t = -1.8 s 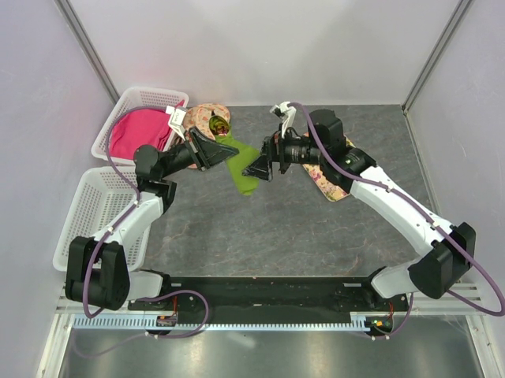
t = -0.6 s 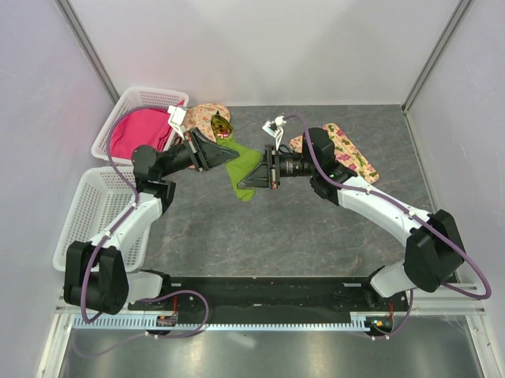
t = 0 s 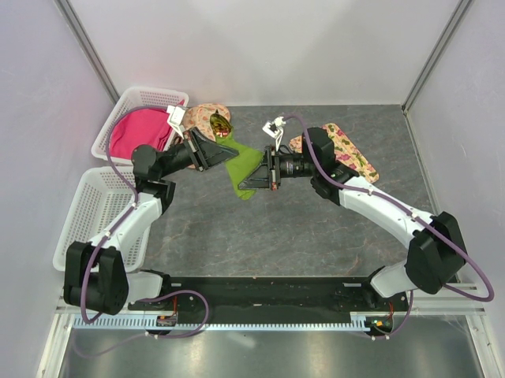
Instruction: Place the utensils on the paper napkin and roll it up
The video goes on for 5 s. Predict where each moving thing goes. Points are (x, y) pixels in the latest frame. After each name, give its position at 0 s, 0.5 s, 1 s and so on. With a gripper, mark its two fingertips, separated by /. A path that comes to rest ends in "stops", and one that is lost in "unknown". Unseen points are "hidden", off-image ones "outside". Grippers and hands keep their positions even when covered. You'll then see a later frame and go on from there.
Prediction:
robot's left gripper: (237, 151)/(237, 151) (236, 145)/(237, 145) (236, 145)/(236, 145) (238, 146)/(238, 146) (242, 146)/(242, 146) (244, 147)/(244, 147) (244, 149)/(244, 149) (239, 153)/(243, 156) (242, 158)/(244, 160) (245, 160)/(245, 160) (247, 167)/(247, 167)
robot's right gripper: (240, 185)/(240, 185) (258, 176)/(268, 168) (262, 159)/(270, 149) (246, 165)/(256, 156) (243, 171)/(252, 162) (241, 173)/(244, 170) (241, 173)/(241, 173) (242, 170)/(242, 170) (243, 169)/(243, 169) (243, 170)/(243, 170) (245, 171)/(250, 163)

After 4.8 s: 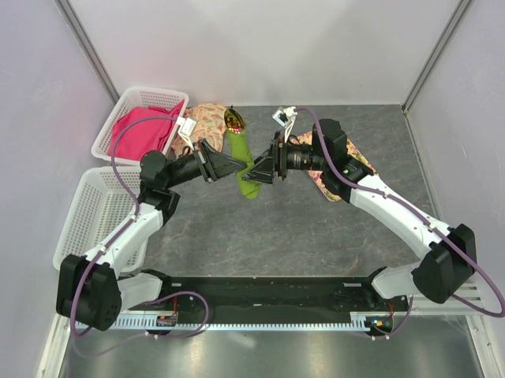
green napkin roll with utensils: (242, 154) (245, 161) (247, 168) (248, 169) (247, 163) (243, 157) (241, 155) (238, 154) (182, 162) (133, 181) (119, 204)
robot's left gripper: (246, 164)/(246, 164) (250, 172)/(250, 172) (250, 178)/(250, 178) (250, 179)/(250, 179) (250, 172)/(250, 172) (245, 164)/(245, 164) (243, 160)/(243, 160) (241, 161)/(241, 161) (188, 166)/(188, 166) (129, 187)/(129, 187) (119, 215)/(119, 215)
robot's right gripper: (243, 176)/(248, 168) (244, 160)/(246, 157) (243, 156)/(248, 152) (242, 158)/(249, 152) (251, 172)/(251, 172) (252, 181)/(254, 180) (250, 185)/(254, 182) (247, 190)/(255, 184) (254, 191)/(265, 184) (256, 194)/(267, 186) (255, 195)/(266, 187)

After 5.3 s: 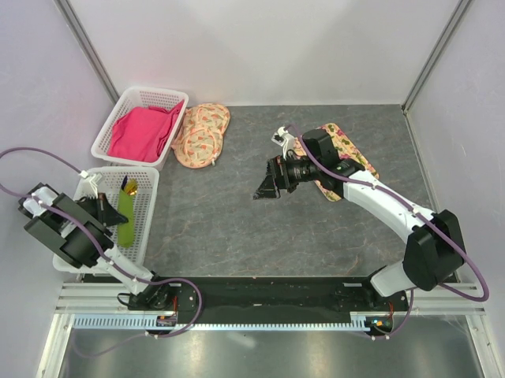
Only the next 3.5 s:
green napkin roll with utensils: (126, 213) (133, 220) (140, 226) stops
robot's left gripper: (127, 220)/(127, 220) (133, 227)/(133, 227) (141, 232)/(141, 232) (141, 234)/(142, 234) (135, 233)/(143, 230) (119, 225)/(140, 220) (124, 167)/(149, 171) (208, 151)/(229, 160)
robot's right gripper: (255, 196)/(266, 188) (254, 197)/(266, 190) (254, 198)/(266, 191) (254, 198)/(266, 191) (254, 197)/(266, 191) (255, 197)/(267, 190) (268, 177)/(283, 169) (309, 177)/(330, 173)

